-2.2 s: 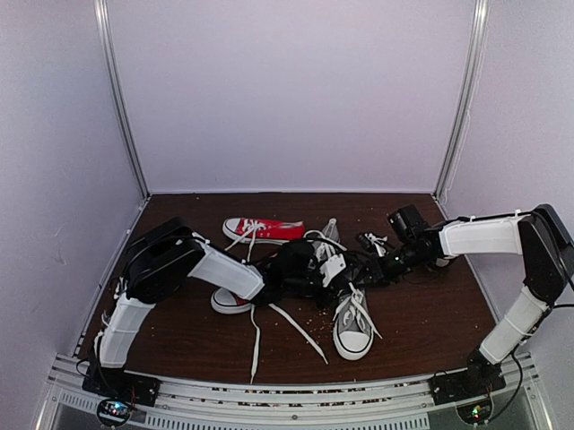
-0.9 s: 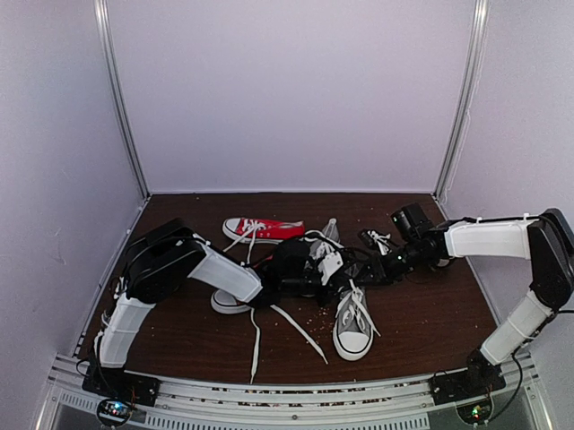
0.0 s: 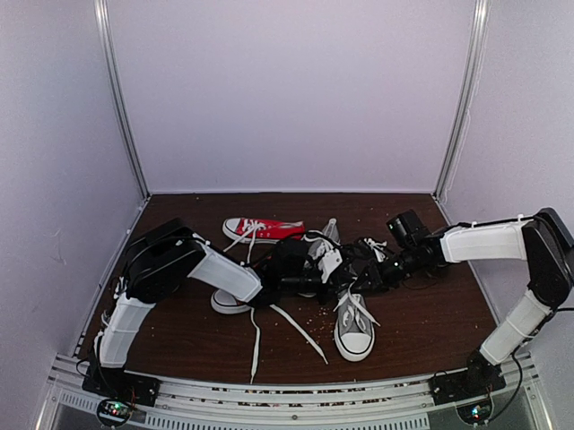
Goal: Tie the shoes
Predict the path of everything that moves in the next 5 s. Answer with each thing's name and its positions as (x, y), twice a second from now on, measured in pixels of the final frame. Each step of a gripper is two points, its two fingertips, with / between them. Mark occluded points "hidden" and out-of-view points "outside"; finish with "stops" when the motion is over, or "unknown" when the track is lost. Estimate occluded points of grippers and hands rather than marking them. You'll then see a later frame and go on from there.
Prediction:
robot's left gripper: (356, 280)/(357, 283) (352, 286)/(353, 289) (352, 286)/(353, 289) (347, 287)/(349, 293) stops
robot's right gripper: (352, 290)/(352, 290) (359, 288)/(363, 288) (359, 281)/(361, 282) (359, 279)/(364, 280) (359, 283)/(361, 283) (353, 282)/(354, 282) (352, 284)/(353, 283) (348, 286)/(351, 286) stops

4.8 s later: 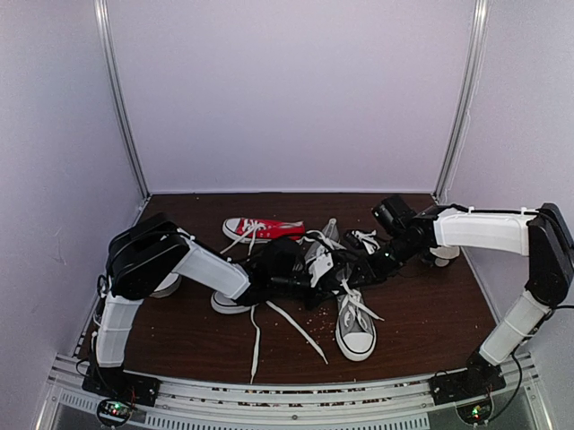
robot's right gripper: (348, 286)/(350, 286) (349, 287)/(353, 286) (345, 289)/(349, 289) (349, 293)/(349, 293) (352, 288)/(352, 288) (348, 294)/(352, 293) (348, 295)/(352, 294) (350, 294)/(350, 294) (353, 286)/(353, 286) (355, 282)/(355, 282) (367, 286)/(367, 286)

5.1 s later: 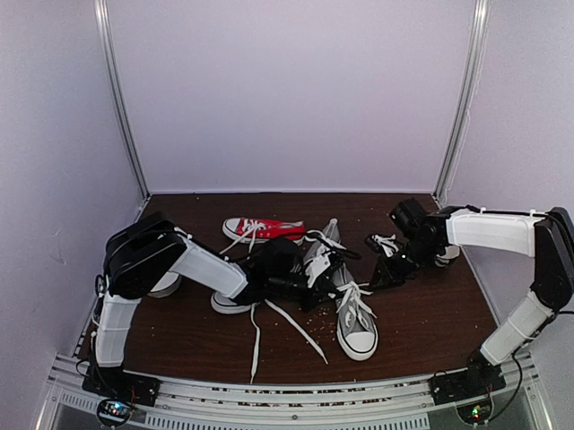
robot's left gripper: (342, 296)/(342, 296) (333, 302)/(333, 302) (329, 303)/(329, 303) (326, 284)/(326, 284) (326, 286)/(326, 286) (324, 279)/(330, 287) (312, 271)/(319, 288) (331, 290)/(334, 309) (332, 292)/(333, 300) (335, 297)/(335, 297) (329, 307)/(329, 307)
robot's right gripper: (371, 288)/(371, 288) (378, 293)/(378, 293) (379, 295)/(379, 295) (376, 302)/(376, 302) (376, 311)/(376, 311) (371, 294)/(372, 294) (374, 286)/(383, 285) (376, 282)/(386, 281) (375, 282)/(384, 281) (374, 281)/(383, 281) (369, 283)/(380, 284)

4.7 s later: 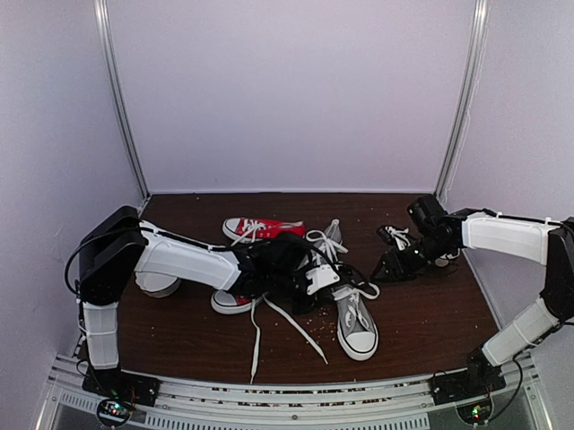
robot's left gripper: (332, 301)/(332, 301) (327, 315)/(327, 315) (328, 318)/(328, 318) (330, 318)/(330, 318) (323, 309)/(323, 330) (316, 291)/(319, 314) (324, 305)/(325, 316) (318, 299)/(318, 299) (313, 289)/(313, 289) (312, 291)/(312, 291) (309, 285)/(311, 311)
robot's right gripper: (372, 279)/(382, 280) (367, 285)/(379, 286) (370, 285)/(382, 286) (377, 253)/(386, 228) (379, 295)/(375, 267) (373, 300)/(369, 278) (368, 292)/(366, 280) (374, 291)/(374, 291) (376, 304)/(376, 304) (377, 306)/(377, 306) (376, 285)/(381, 247)

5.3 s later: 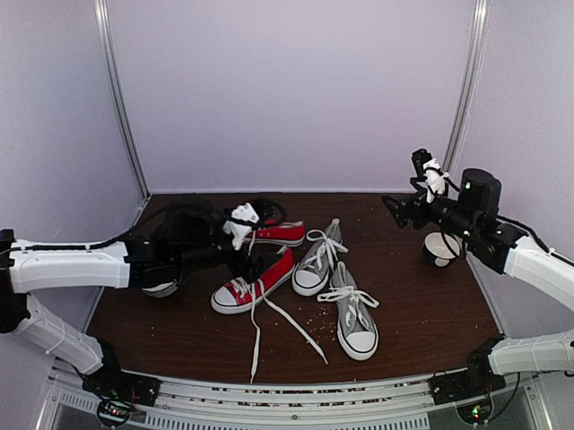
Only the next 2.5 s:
gray sneaker with white laces: (354, 314) (354, 314) (355, 311) (356, 303) (359, 292) (360, 293)
robot's left gripper: (258, 223)/(281, 257) (209, 245)/(243, 260) (200, 254)/(234, 268) (197, 248)/(230, 267) (192, 246)/(224, 265) (116, 231)/(150, 228)
robot's right gripper: (382, 198)/(409, 182) (344, 261)/(369, 256) (337, 273)/(350, 270) (357, 261)/(358, 260) (345, 243)/(379, 235) (422, 234)/(453, 240)

